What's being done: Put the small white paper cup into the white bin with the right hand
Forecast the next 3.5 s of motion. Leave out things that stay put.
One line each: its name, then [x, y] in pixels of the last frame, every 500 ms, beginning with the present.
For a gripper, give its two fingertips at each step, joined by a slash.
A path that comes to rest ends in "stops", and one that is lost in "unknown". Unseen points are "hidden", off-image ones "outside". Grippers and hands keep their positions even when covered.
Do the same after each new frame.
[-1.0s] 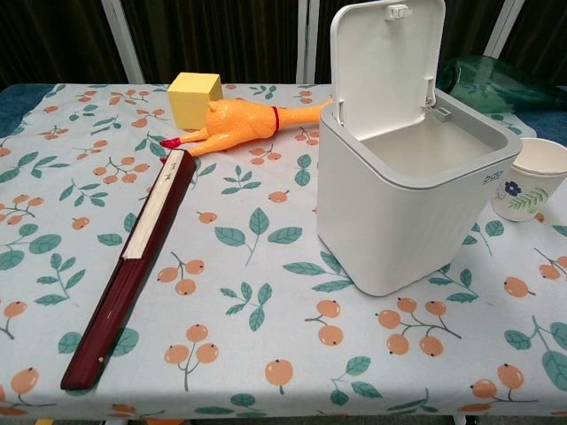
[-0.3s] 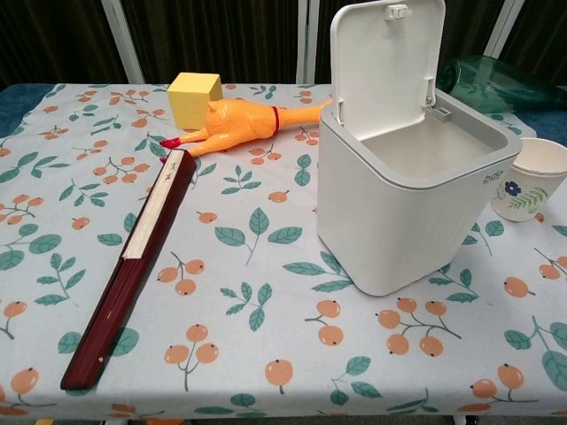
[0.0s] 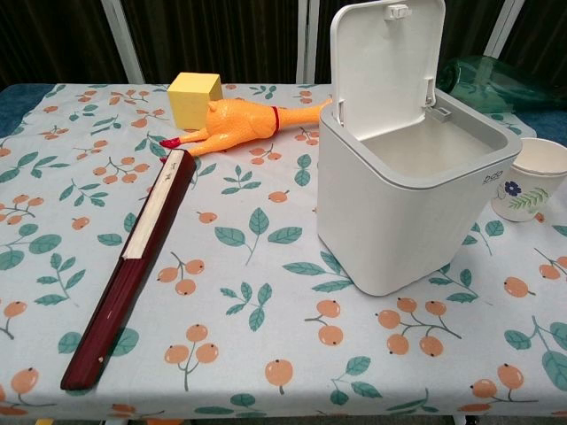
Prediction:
white floral paper cup: [531, 179] [531, 179] [532, 180] [542, 172] [559, 68] [503, 42] [436, 122] [399, 204]
black robot gripper: outside [535, 209]/[493, 120] [532, 204]/[499, 125] [542, 183]/[517, 138] outside [525, 50]/[501, 25] [495, 91]/[474, 27] outside

